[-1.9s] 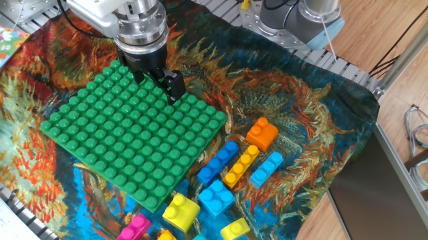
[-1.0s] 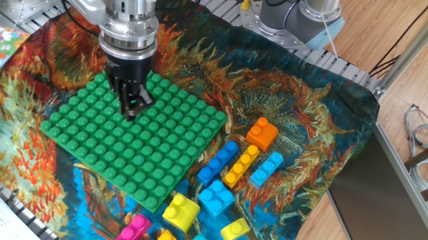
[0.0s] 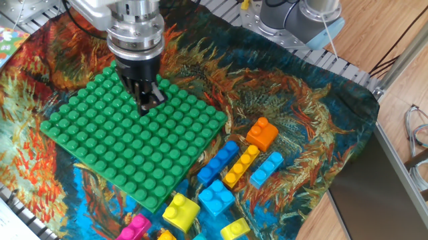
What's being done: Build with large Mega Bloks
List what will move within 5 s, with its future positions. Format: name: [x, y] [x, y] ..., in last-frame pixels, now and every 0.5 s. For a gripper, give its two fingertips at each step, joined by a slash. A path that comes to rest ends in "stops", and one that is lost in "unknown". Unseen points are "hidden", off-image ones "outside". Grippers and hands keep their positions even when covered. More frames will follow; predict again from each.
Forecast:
gripper: [145, 112]/[144, 112] [159, 116]/[159, 116] [157, 117]/[157, 116] [173, 119]/[173, 118] [197, 132]/[189, 127] [211, 145]/[188, 132] [220, 155]/[189, 138] [223, 150]/[191, 135] [222, 150]/[192, 135] [221, 154]/[195, 137] [222, 155]/[195, 138]

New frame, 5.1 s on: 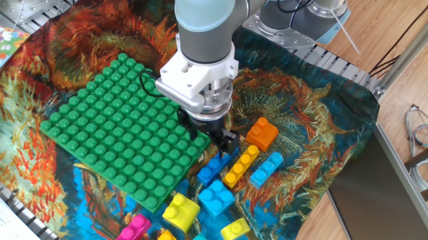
long dark blue block: [218, 164] [218, 164] [218, 164] [218, 164] [218, 164] [218, 164] [218, 164] [218, 164] [217, 164] [221, 158] [223, 153]
gripper: [222, 154]/[196, 138] [228, 159]/[203, 142] [231, 159]/[206, 143] [233, 159]/[207, 145] [229, 158]/[206, 144] [230, 163]/[209, 148] [228, 163]/[208, 149] [227, 166]/[210, 154] [221, 162]/[215, 158] [226, 155]/[220, 151] [227, 150]/[221, 146]

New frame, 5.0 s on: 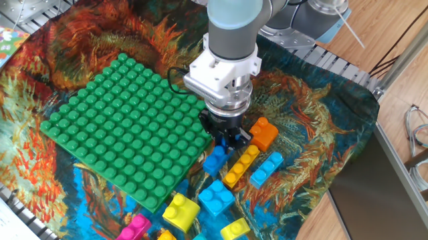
long dark blue block: [223, 153] [214, 145] [203, 138] [189, 134] [174, 130] [159, 123] [149, 117] [143, 116] [136, 118] [132, 123] [133, 124]
gripper: [227, 150]/[221, 146] [217, 141]/[211, 137] [207, 133]/[200, 130] [191, 129]/[184, 126] [179, 127]/[173, 123] [163, 118]/[157, 115] [154, 112]/[148, 108] [142, 113]/[136, 110] [139, 115]/[133, 111] [133, 122]/[127, 118] [136, 122]/[131, 119]

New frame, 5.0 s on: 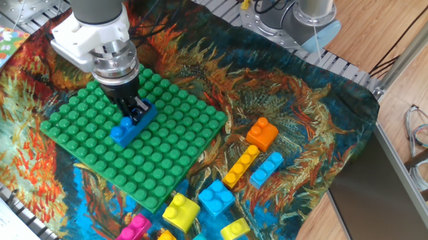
long dark blue block: [133, 124] [132, 125] [128, 125] [124, 128] [123, 132] [122, 134] [122, 135] [122, 136] [121, 136] [121, 138] [121, 140]
gripper: [136, 122]/[131, 119] [135, 123]/[129, 119] [130, 124]/[124, 120] [126, 127]/[120, 124] [126, 131]/[121, 127] [125, 134]/[119, 130] [125, 134]/[119, 130] [125, 135]/[120, 131] [124, 135]/[119, 131] [124, 137]/[118, 133] [124, 139]/[119, 135]

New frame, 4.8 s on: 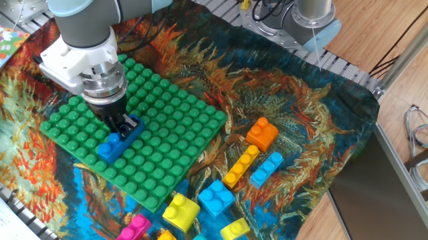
gripper: [124, 138]/[118, 134] [125, 139]/[119, 136] [125, 140]/[119, 137] [126, 142]/[111, 135] [124, 137]/[110, 131] [120, 135]/[113, 132] [120, 141]/[113, 138] [119, 143]/[113, 140] [119, 138]/[113, 135] [117, 131]/[111, 128] [117, 131]/[111, 128]

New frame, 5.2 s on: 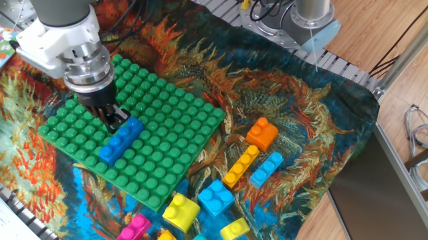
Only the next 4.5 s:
gripper: [118, 133]/[112, 130] [130, 142]/[125, 138] [139, 146]/[133, 142] [152, 161]/[146, 157] [160, 169]/[154, 164] [183, 188]/[168, 177] [198, 203]/[173, 186] [203, 209]/[178, 191] [202, 207]/[178, 190] [208, 232]/[186, 212]

